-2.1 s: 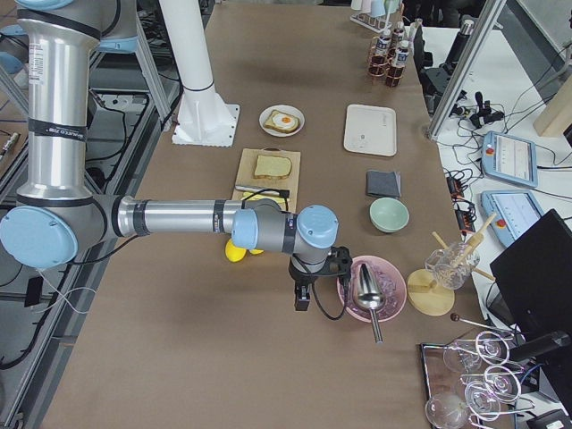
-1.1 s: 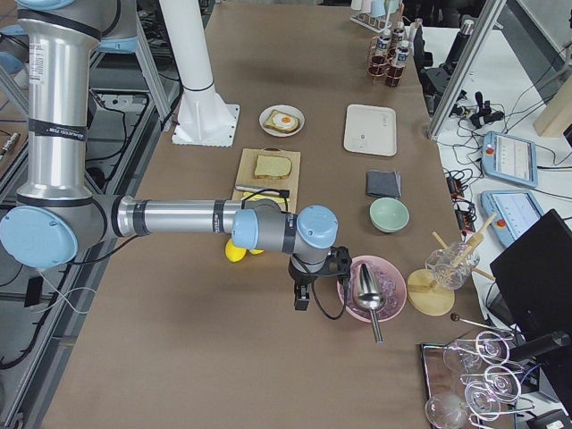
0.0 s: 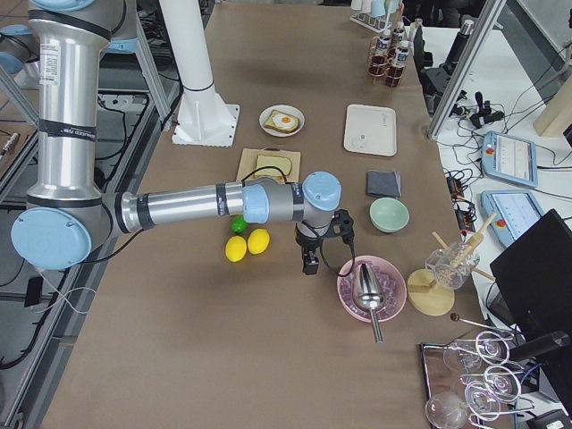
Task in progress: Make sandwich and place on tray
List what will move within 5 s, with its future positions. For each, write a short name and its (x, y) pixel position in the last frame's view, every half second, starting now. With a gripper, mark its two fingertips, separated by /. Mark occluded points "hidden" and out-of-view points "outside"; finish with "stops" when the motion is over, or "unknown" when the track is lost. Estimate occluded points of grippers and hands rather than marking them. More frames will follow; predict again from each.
plain bread slice: (273, 167) (273, 167) (273, 167) (273, 167) (273, 167) (273, 167) (273, 166) (274, 162) (275, 157) (277, 147) (280, 130)
robot's right gripper: (300, 242)/(306, 270) (297, 207)/(300, 232) (290, 184)/(292, 207) (282, 169)/(281, 191) (278, 158)/(275, 177) (274, 162)/(271, 180) (272, 166)/(270, 181) (270, 169)/(269, 178) (270, 167)/(269, 170) (274, 149)/(273, 151) (276, 130)/(276, 132)

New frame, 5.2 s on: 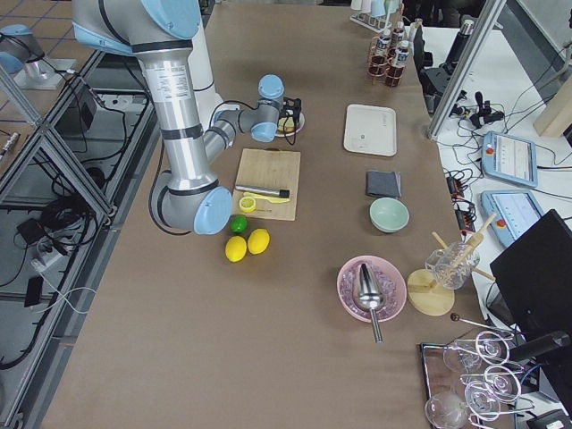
robot's left gripper: outside outside outside outside outside outside outside outside outside (318, 6)/(319, 11) (313, 35)/(313, 40)
robot's right gripper: (275, 125)/(275, 126) (274, 117)/(274, 118) (277, 118)/(276, 119) (278, 117)/(278, 118) (279, 116)/(278, 117) (279, 117)/(279, 118) (280, 117)/(279, 119) (282, 109)/(277, 125) (291, 110)/(284, 128) (301, 121)/(294, 140) (304, 144)/(301, 166)

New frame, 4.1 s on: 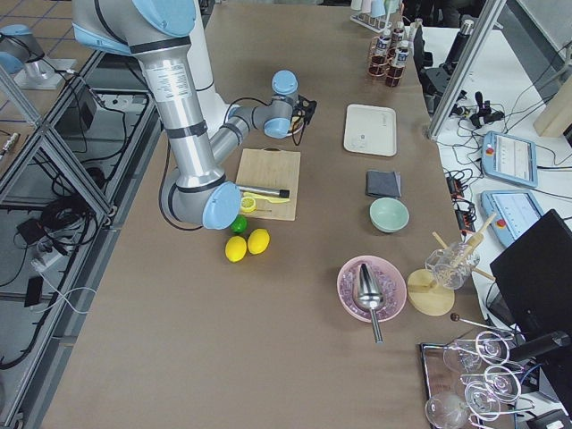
robot's left gripper: outside (318, 12)/(318, 17) (311, 43)/(310, 49) (303, 70)/(301, 77) (301, 88)/(299, 94) (296, 97)/(293, 102) (291, 101)/(288, 106) (289, 104)/(286, 108) stops
robot's right gripper: (294, 112)/(286, 130) (302, 125)/(296, 145) (304, 150)/(301, 172) (303, 169)/(301, 193) (301, 176)/(299, 199) stops

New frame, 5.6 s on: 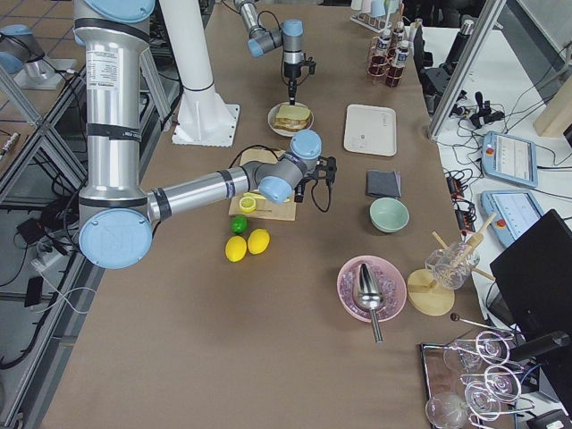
plain bread slice: (293, 113) (316, 110) (339, 108) (359, 107) (373, 108) (373, 113) (373, 118) stops
round white plate: (290, 119) (313, 116) (335, 114) (356, 112) (369, 115) (370, 119) (370, 124) stops
bread slice with fried egg: (291, 119) (314, 117) (337, 114) (357, 113) (371, 115) (371, 120) (371, 124) stops
robot's left gripper: (292, 104)/(292, 104) (302, 98)/(302, 98) (326, 96)/(326, 96) (355, 94)/(355, 94) (365, 98)/(365, 98) (366, 104)/(366, 105) (364, 109)/(364, 109) (364, 108)/(365, 111) (352, 93)/(357, 99) (331, 67)/(336, 74) (324, 52)/(325, 59)
robot's right gripper: (300, 174)/(298, 197) (299, 174)/(297, 197) (294, 171)/(292, 195) (295, 170)/(293, 194) (297, 170)/(295, 194) (298, 170)/(296, 194) (298, 169)/(296, 193) (297, 168)/(295, 192) (295, 165)/(293, 189) (295, 169)/(294, 194) (302, 184)/(304, 209)

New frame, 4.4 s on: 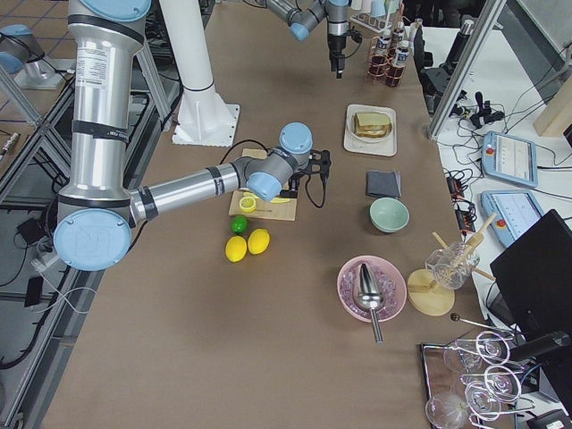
robot's left gripper: (334, 72)/(339, 78) (324, 54)/(326, 61) (328, 28)/(325, 37) outside/(325, 8) outside outside outside outside outside outside outside
robot's right gripper: (295, 168)/(293, 193) (301, 181)/(301, 206) (308, 203)/(311, 229) (309, 228)/(314, 254) (309, 237)/(314, 265) (306, 243)/(310, 271) (304, 249)/(308, 277) (303, 252)/(305, 281) (300, 256)/(302, 286) (308, 260)/(308, 290) (319, 262)/(319, 292)

